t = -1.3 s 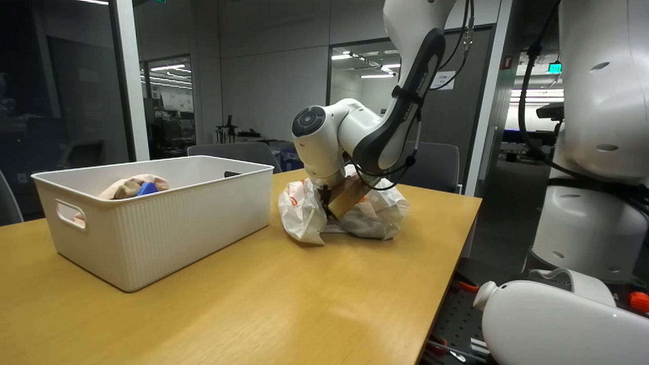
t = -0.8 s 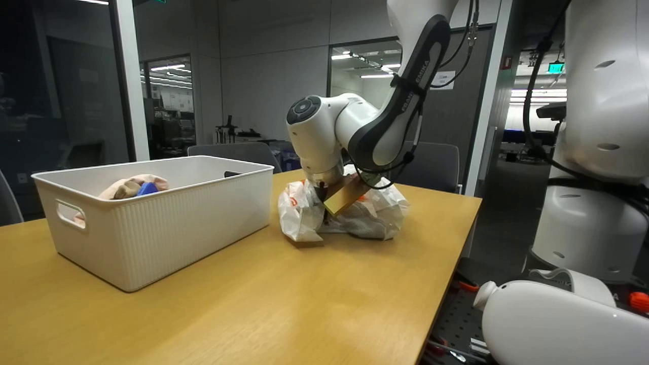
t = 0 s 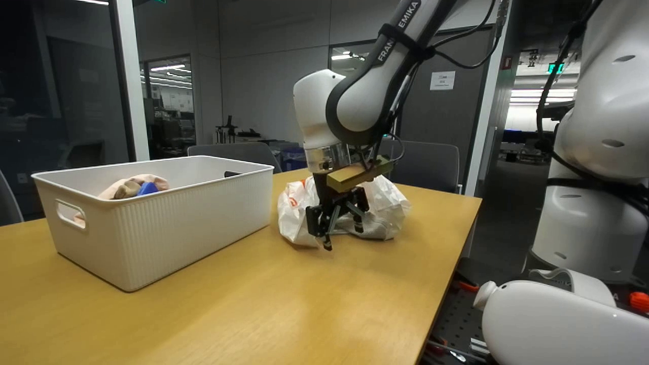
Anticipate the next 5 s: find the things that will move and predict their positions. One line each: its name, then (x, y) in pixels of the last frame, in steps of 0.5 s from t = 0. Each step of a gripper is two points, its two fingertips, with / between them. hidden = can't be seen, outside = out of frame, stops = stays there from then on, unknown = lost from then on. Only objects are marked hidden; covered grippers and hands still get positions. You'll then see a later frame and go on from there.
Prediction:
white plastic bag with red logos: (344, 207) (344, 207) (344, 207) (344, 207) (344, 207) (344, 207) (346, 208) (352, 220) (359, 234) (357, 232) (348, 212)
gripper: (358, 230)/(330, 247) (325, 235)/(294, 244) (318, 225)/(289, 235) (318, 223)/(290, 236) (314, 216)/(286, 231) (305, 232)/(289, 242) (300, 236)/(299, 237) (309, 251)/(307, 252) (306, 280)/(304, 281) (287, 229)/(285, 230) (301, 176)/(299, 177)

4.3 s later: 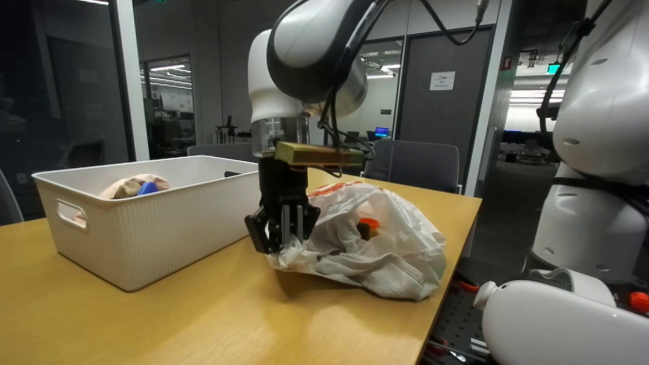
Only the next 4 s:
white plastic bag with red logos: (362, 241) (352, 222) (342, 202) (332, 188) (326, 192) (321, 204) (313, 208) (305, 211) (305, 211)
gripper: (291, 269)/(289, 270) (294, 196)/(293, 197) (302, 151)/(300, 152) (304, 109)/(303, 110) (327, 125)/(325, 126) (334, 147)/(316, 154) (332, 137)/(294, 136) (358, 110)/(314, 103) (372, 110)/(327, 105)

